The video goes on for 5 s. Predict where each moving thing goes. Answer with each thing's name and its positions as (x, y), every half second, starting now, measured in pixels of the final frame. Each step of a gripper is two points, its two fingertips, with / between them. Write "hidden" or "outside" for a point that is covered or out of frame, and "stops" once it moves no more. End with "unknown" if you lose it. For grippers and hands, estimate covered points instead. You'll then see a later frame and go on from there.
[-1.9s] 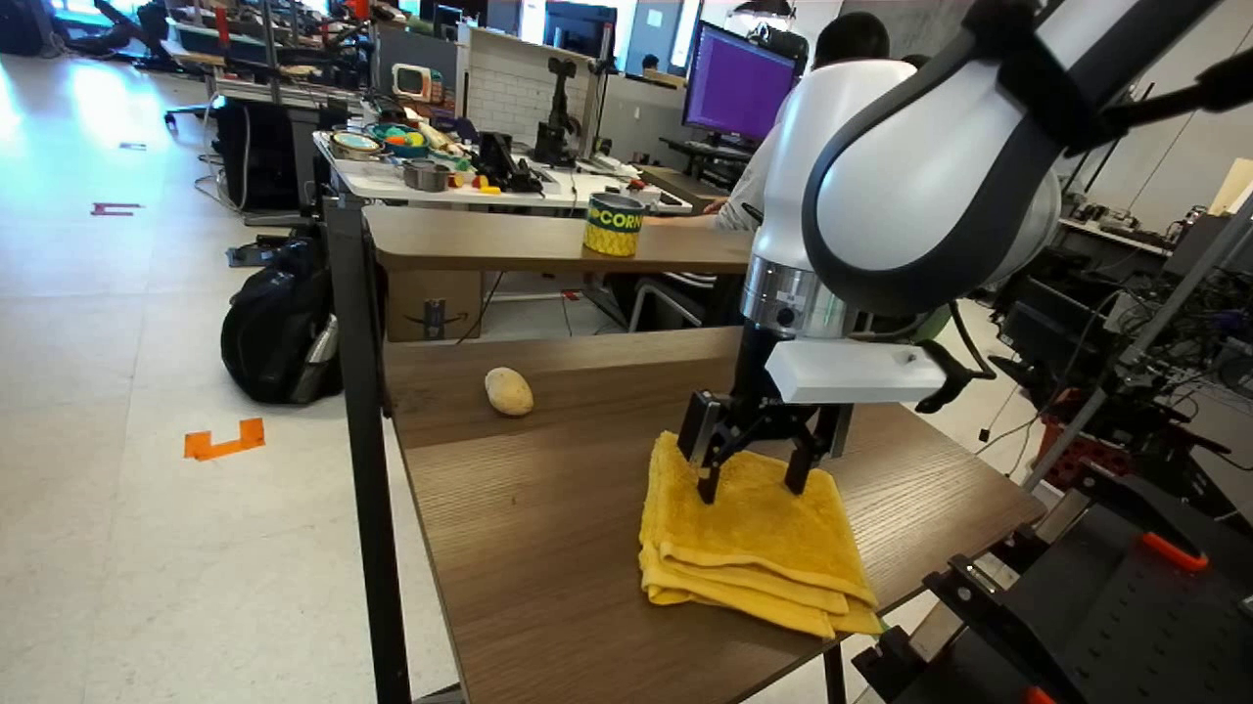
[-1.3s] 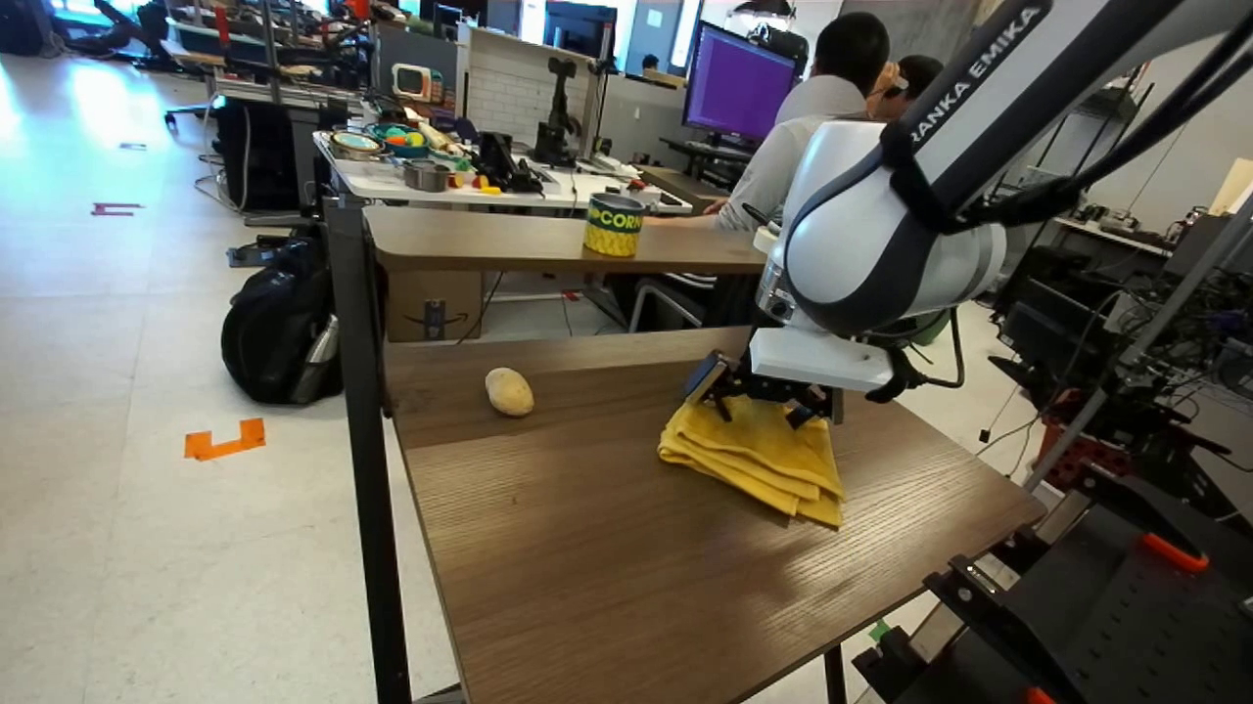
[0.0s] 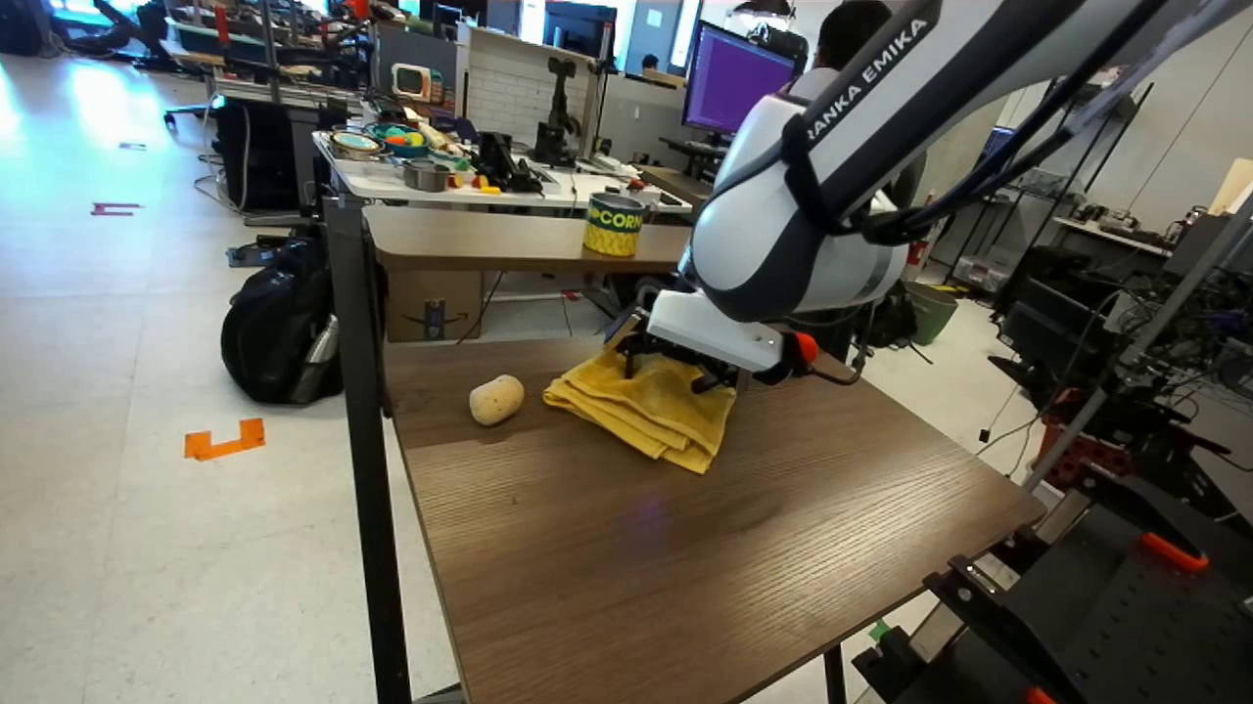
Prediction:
folded yellow towel: (648, 399) (736, 404) (765, 437) (762, 454) (688, 516) (693, 514) (745, 481) (817, 460) (868, 453) (920, 445) (928, 444)
gripper: (692, 402)/(627, 381) (775, 407)/(713, 392) (805, 436)/(735, 430) (797, 437)/(727, 437) (715, 479)/(638, 491) (667, 535)/(579, 569) (767, 457)/(695, 467) (864, 431)/(796, 426) (891, 428)/(824, 418) (942, 422)/(874, 428) (943, 429)/(878, 430)

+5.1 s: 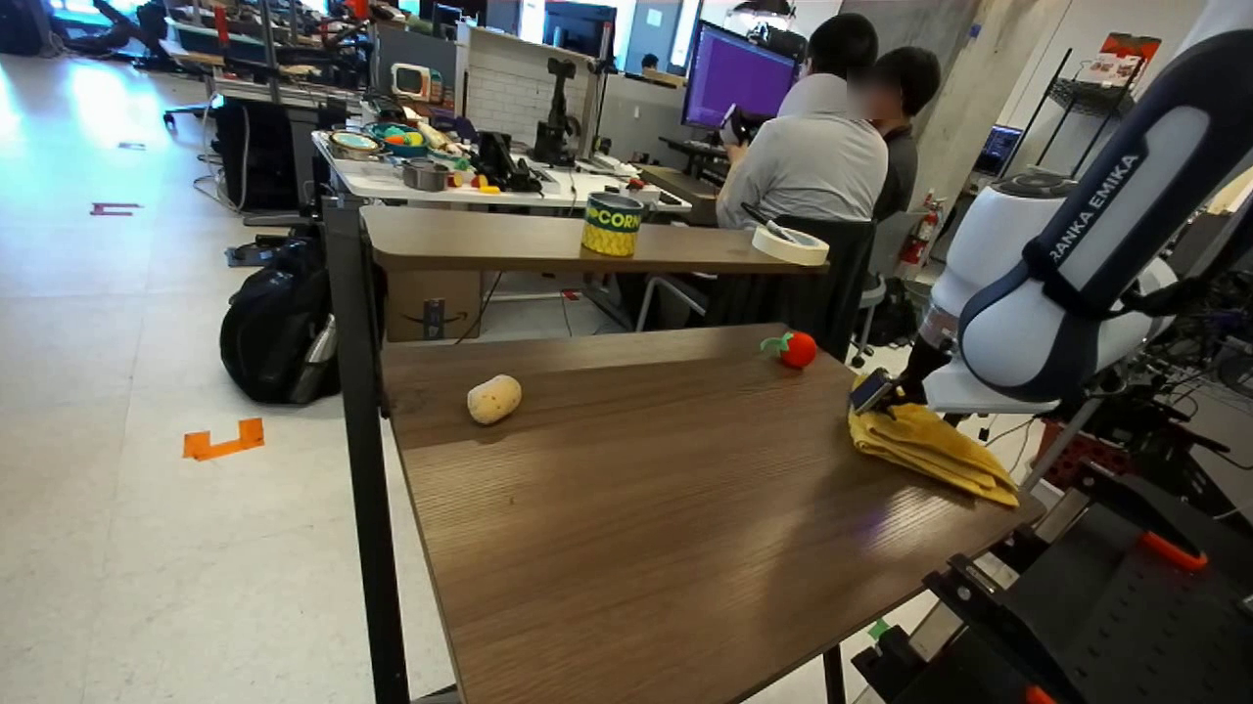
folded yellow towel: (928, 444) (906, 462) (841, 507) (760, 433) (711, 441) (679, 422) (727, 373) (785, 392) (759, 447) (705, 532) (756, 476)
gripper: (943, 430)/(878, 430) (923, 440)/(864, 445) (848, 502)/(780, 506) (788, 433)/(724, 411) (739, 440)/(672, 418) (709, 426)/(643, 399) (764, 375)/(711, 344) (820, 399)/(762, 380) (774, 432)/(708, 425) (719, 501)/(638, 511) (768, 455)/(694, 453)

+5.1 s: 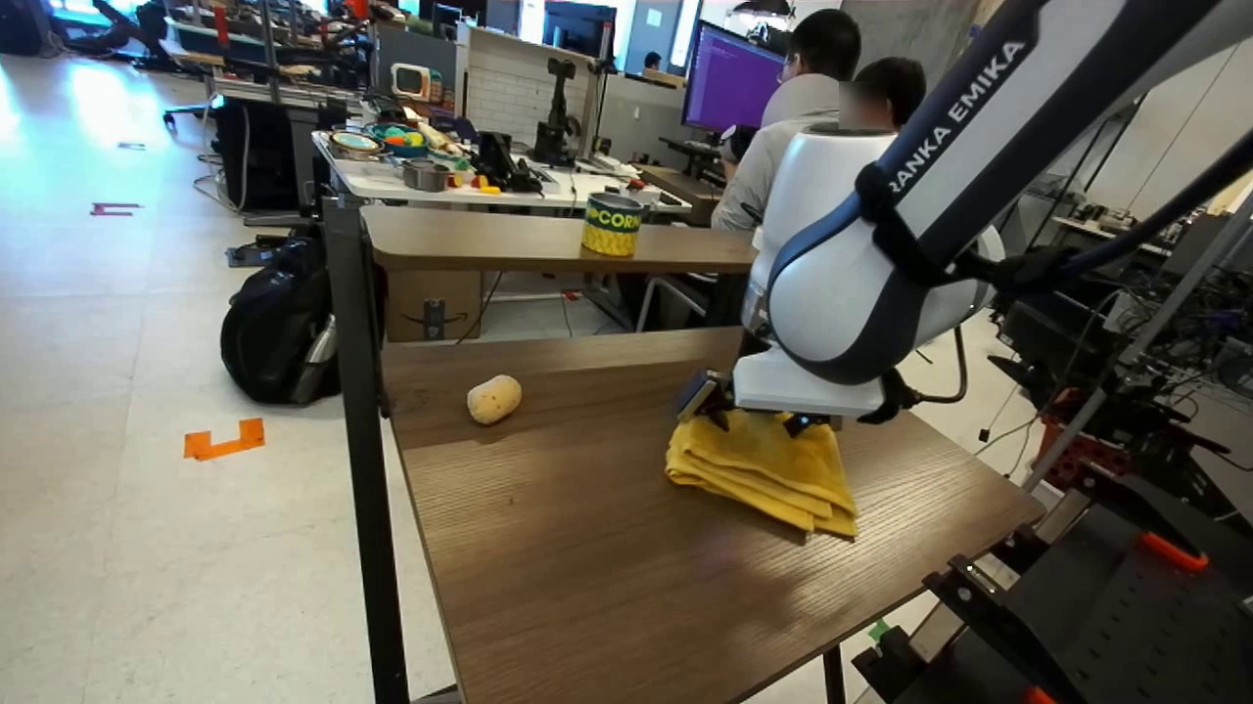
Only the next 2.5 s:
folded yellow towel: (764, 467) (839, 423) (779, 442) (728, 469) (689, 497) (668, 512)
gripper: (784, 447)/(711, 444) (871, 419)/(805, 409) (817, 421)/(750, 415) (715, 464)/(636, 466) (642, 520)/(545, 537) (758, 441)/(686, 431)

